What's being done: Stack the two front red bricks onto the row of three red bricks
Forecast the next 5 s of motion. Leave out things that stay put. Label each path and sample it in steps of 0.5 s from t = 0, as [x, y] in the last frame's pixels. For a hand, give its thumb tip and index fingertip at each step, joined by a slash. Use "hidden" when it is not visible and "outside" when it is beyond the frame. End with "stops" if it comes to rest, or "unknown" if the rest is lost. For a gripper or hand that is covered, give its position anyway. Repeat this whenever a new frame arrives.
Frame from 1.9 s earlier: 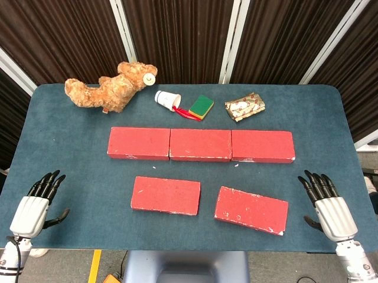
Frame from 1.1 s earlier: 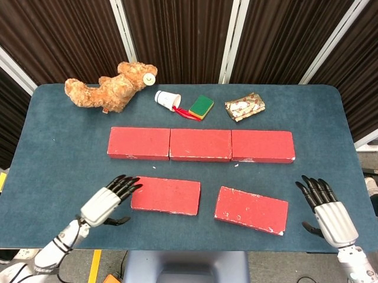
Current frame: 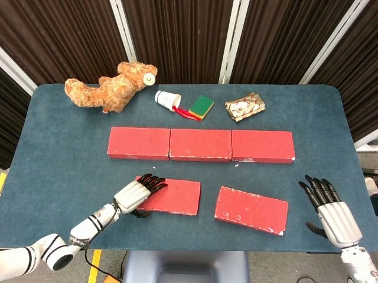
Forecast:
red brick: [166, 195] [166, 195] [168, 194] [169, 193] [169, 192] [168, 186] [164, 152] [172, 134] [180, 139] [178, 139] [176, 140]
left robot hand: [150, 213]/[168, 185] [151, 212]/[169, 185] [152, 210]/[170, 182] [154, 208]/[172, 179] [157, 207]/[173, 177] [154, 204]/[171, 171] [152, 171]/[164, 137] [164, 151]/[174, 119] [170, 154]/[182, 123] [169, 154]/[181, 124] [167, 155]/[179, 125]
right robot hand: [307, 222]/[299, 182] [308, 222]/[301, 182] [308, 223]/[301, 182] [308, 224]/[300, 183] [307, 227]/[300, 186] [306, 227]/[299, 186] [307, 224]/[300, 183] [312, 219]/[308, 177] [311, 221]/[305, 179] [309, 221]/[303, 180] [311, 221]/[306, 178]

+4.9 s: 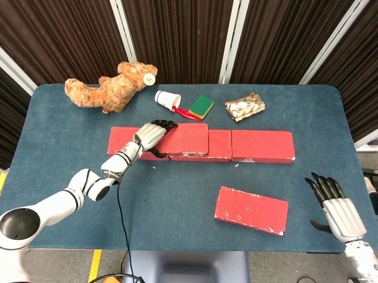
red brick with white chips: [251, 210] [251, 210] [251, 210] [251, 210] [251, 208] [250, 207] [250, 204] [252, 170] [256, 130] [256, 133] [247, 137]
left robot hand: [167, 155]/[178, 125] [167, 157]/[179, 126] [161, 164]/[176, 131] [108, 202]/[119, 168] [89, 218]/[97, 184] [86, 220]/[94, 186] [84, 220]/[93, 187] [70, 213]/[72, 180] [54, 203]/[48, 171] [58, 198]/[53, 165] [61, 197]/[56, 165]
right robot hand: [311, 221]/[305, 178] [312, 221]/[306, 179] [306, 221]/[302, 178] [280, 229]/[272, 187] [261, 231]/[252, 191] [256, 228]/[247, 189] [253, 224]/[247, 187] [255, 189]/[248, 152] [260, 150]/[250, 112] [260, 150]/[250, 116] [252, 154]/[240, 121]

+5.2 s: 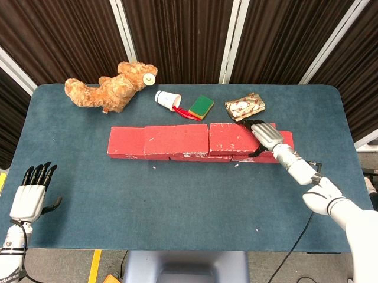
left robot hand: [61, 197]/[57, 165] [61, 198]/[57, 165] [62, 198]/[57, 166] [63, 198]/[59, 166] [64, 198]/[60, 166] [64, 197]/[59, 165] [63, 197]/[59, 165] [65, 198]/[61, 165] [67, 199]/[65, 167] stops
right robot hand: [249, 155]/[236, 123] [245, 157]/[233, 125] [245, 156]/[232, 123] [245, 157]/[233, 122] [246, 158]/[234, 123] [246, 159]/[235, 124] [247, 159]/[236, 124] [254, 155]/[250, 120] [292, 145]/[289, 126] [289, 147]/[286, 135] [278, 144]/[276, 136]

